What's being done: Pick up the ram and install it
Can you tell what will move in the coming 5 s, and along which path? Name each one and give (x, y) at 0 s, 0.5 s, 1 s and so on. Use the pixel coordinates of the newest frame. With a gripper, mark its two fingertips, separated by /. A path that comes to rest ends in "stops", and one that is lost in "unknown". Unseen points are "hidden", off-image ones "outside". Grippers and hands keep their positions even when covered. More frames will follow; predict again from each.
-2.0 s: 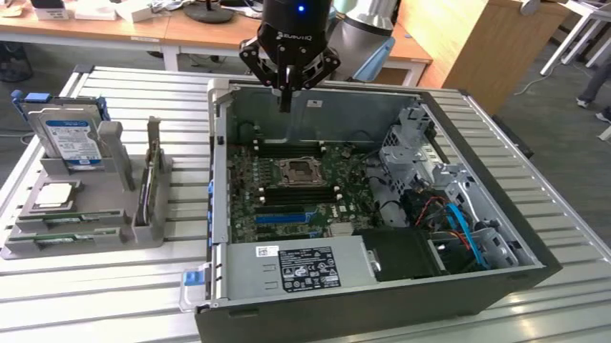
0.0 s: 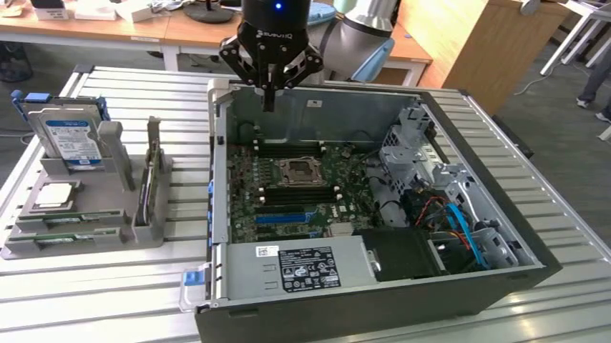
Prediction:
black Robotiq gripper: (265, 110)/(271, 110) (261, 110)/(266, 110) (255, 110)/(260, 110) (248, 110)/(254, 110) (241, 109)/(247, 109) (234, 109)/(239, 109) (226, 109)/(231, 109) (219, 109)/(224, 109) (213, 109)/(218, 109) (206, 108)/(212, 108) (199, 108)/(205, 108)

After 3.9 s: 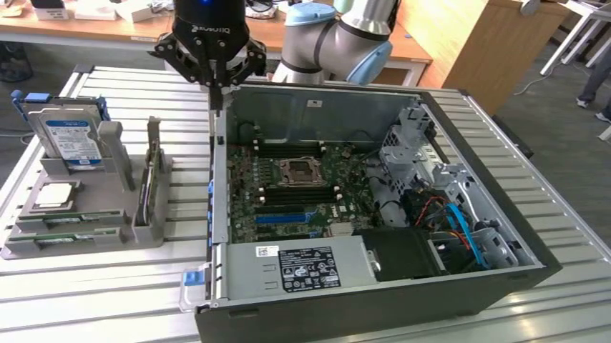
black Robotiq gripper: (214, 109)/(220, 109) (207, 108)/(213, 108) (200, 108)/(206, 108) (193, 108)/(199, 108) (186, 108)/(191, 108) (178, 108)/(184, 108) (172, 108)/(178, 108) (165, 108)/(171, 108) (157, 107)/(163, 107) (149, 107)/(155, 107) (144, 107)/(150, 107)

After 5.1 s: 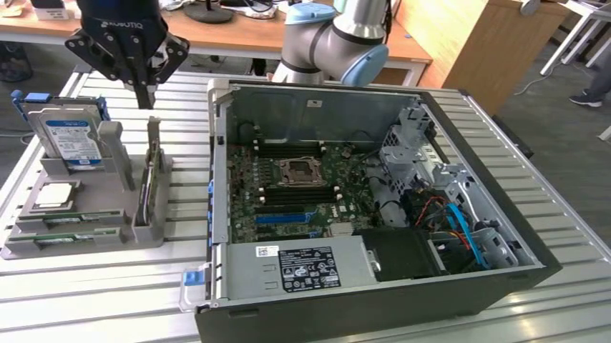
black Robotiq gripper: (143, 107)/(149, 107) (137, 107)/(143, 107) (130, 107)/(136, 107) (121, 107)/(127, 107) (112, 107)/(117, 107) (102, 107)/(108, 107) (93, 106)/(98, 106) (83, 106)/(89, 106) (74, 105)/(80, 105) (65, 105)/(71, 105) (57, 105)/(63, 105)

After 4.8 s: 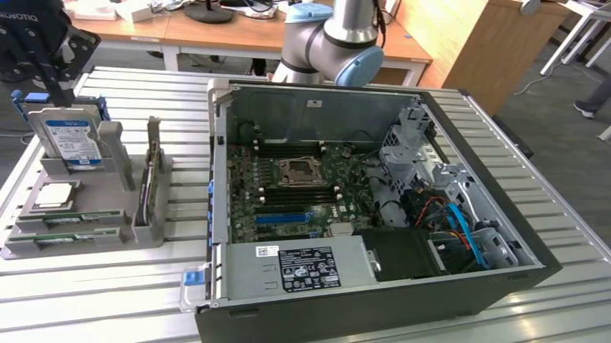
black Robotiq gripper: (60, 105)/(66, 105) (53, 105)/(59, 105) (46, 105)/(52, 105) (43, 105)/(48, 105) (39, 105)/(45, 105) (36, 105)/(42, 105) (36, 105)/(41, 105) (35, 106)/(41, 106) (34, 108)/(40, 108) stops

